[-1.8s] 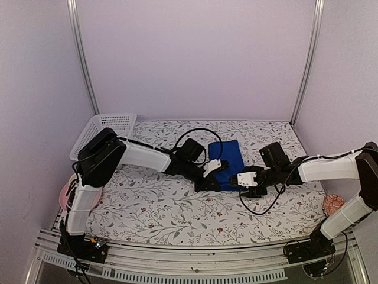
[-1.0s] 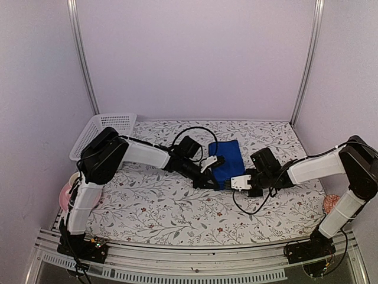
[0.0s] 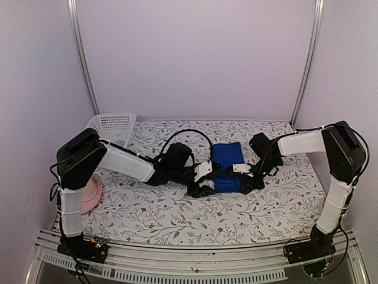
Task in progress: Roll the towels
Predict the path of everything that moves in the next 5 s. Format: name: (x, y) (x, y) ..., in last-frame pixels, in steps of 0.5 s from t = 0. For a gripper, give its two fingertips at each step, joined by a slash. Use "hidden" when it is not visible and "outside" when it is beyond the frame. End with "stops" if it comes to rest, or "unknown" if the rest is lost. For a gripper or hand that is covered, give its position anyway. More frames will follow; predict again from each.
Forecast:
robot's left gripper: (215, 180)/(216, 193) (217, 182)/(217, 196) (221, 187)/(219, 199) (221, 184)/(220, 194) (221, 184)/(220, 190) (220, 187)/(220, 188) stops
robot's right gripper: (241, 192)/(240, 190) (240, 192)/(240, 190) (240, 191)/(240, 190) (240, 191)/(240, 190) (241, 192)/(241, 191) (242, 191)/(241, 188) (251, 184)/(250, 171) (245, 199)/(242, 180) (241, 194)/(239, 179) (241, 193)/(239, 177) (242, 195)/(240, 183)

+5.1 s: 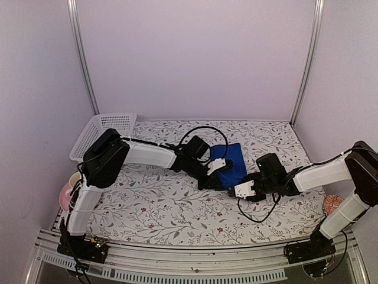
blue towel: (229, 168) (229, 169) (229, 170) (230, 171) (231, 177) (232, 178) (232, 179) (233, 178) stops
robot's left gripper: (222, 188)/(222, 189) (221, 187)/(222, 190) (207, 183)/(209, 195) (211, 183)/(212, 199) (220, 186)/(220, 201) (222, 193)/(221, 206) (223, 198)/(223, 199) (225, 198)/(225, 200) (228, 193)/(228, 194) stops
robot's right gripper: (242, 194)/(240, 183) (240, 189)/(239, 183) (239, 191)/(238, 187) (239, 193)/(239, 189) (240, 198)/(239, 196) (241, 200)/(240, 197) (242, 199)/(241, 197) (250, 193)/(248, 182) (258, 195)/(255, 178) (246, 202)/(243, 186) (242, 196)/(241, 186)

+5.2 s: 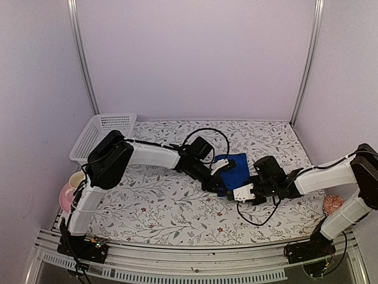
robot's left gripper: (225, 191)/(226, 192) (218, 186)/(220, 194) (207, 178)/(210, 193) (216, 184)/(217, 201) (226, 194)/(224, 210) (227, 193)/(225, 207) (227, 191)/(226, 202) (226, 195)/(225, 197) (228, 193)/(228, 196) (229, 189)/(229, 191) (230, 188)/(231, 189)
robot's right gripper: (242, 195)/(241, 188) (240, 194)/(239, 188) (240, 195)/(239, 189) (241, 201)/(239, 195) (242, 201)/(240, 196) (242, 200)/(241, 196) (242, 199)/(240, 195) (242, 199)/(240, 194) (250, 191)/(247, 177) (258, 199)/(255, 181) (245, 195)/(243, 178)

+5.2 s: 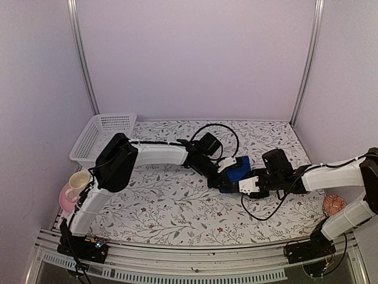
robot's left gripper: (230, 187)/(230, 189) (229, 187)/(229, 188) (218, 181)/(221, 191) (206, 176)/(208, 191) (217, 185)/(217, 201) (221, 187)/(220, 201) (221, 184)/(220, 198) (225, 182)/(223, 196) (223, 186)/(223, 189) stops
robot's right gripper: (243, 192)/(242, 178) (244, 190)/(244, 184) (244, 188)/(243, 184) (241, 191)/(240, 187) (241, 195)/(240, 191) (241, 191)/(240, 188) (240, 188)/(240, 185) (240, 188)/(239, 184) (241, 188)/(239, 184) (245, 182)/(242, 171) (258, 193)/(255, 173)

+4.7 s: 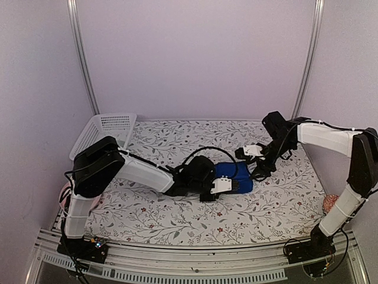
blue towel: (233, 178) (233, 177) (231, 177) (231, 176) (230, 176) (228, 178) (228, 180) (228, 181) (228, 184) stops
robot's left gripper: (223, 189)/(223, 191) (225, 188)/(225, 190) (224, 186)/(224, 188) (223, 186)/(224, 188) (214, 183)/(216, 193) (202, 178)/(206, 193) (208, 181)/(210, 199) (216, 182)/(217, 200) (221, 184)/(220, 201) (221, 189)/(220, 201) (221, 193)/(221, 196)
robot's right gripper: (250, 179)/(247, 164) (254, 197)/(251, 177) (242, 194)/(241, 179) (240, 187)/(240, 177) (237, 185)/(237, 179) (236, 188)/(235, 181) (236, 191)/(234, 185) (235, 189)/(234, 184) (235, 195)/(233, 191) stops

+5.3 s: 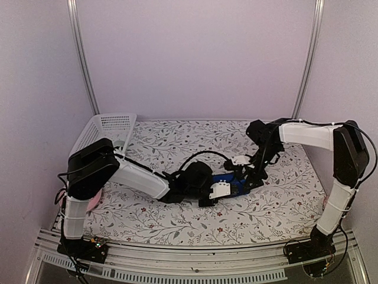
blue towel: (230, 185) (233, 182) (234, 179) (235, 176) (233, 173) (233, 172) (232, 169) stops
robot's left gripper: (223, 192)/(223, 195) (225, 186)/(226, 189) (227, 183)/(228, 184) (230, 179)/(232, 180) (226, 175)/(228, 175) (225, 174)/(227, 173) (224, 173)/(226, 172) (229, 173)/(231, 171) (231, 173)/(232, 171) stops
robot's right gripper: (244, 192)/(239, 179) (251, 181)/(249, 166) (257, 167)/(264, 148) (256, 157)/(266, 144) (250, 167)/(257, 159) (245, 170)/(252, 169) (242, 171)/(249, 175) (240, 167)/(246, 173) (238, 163)/(244, 171) (234, 163)/(239, 170) (234, 165)/(237, 169)

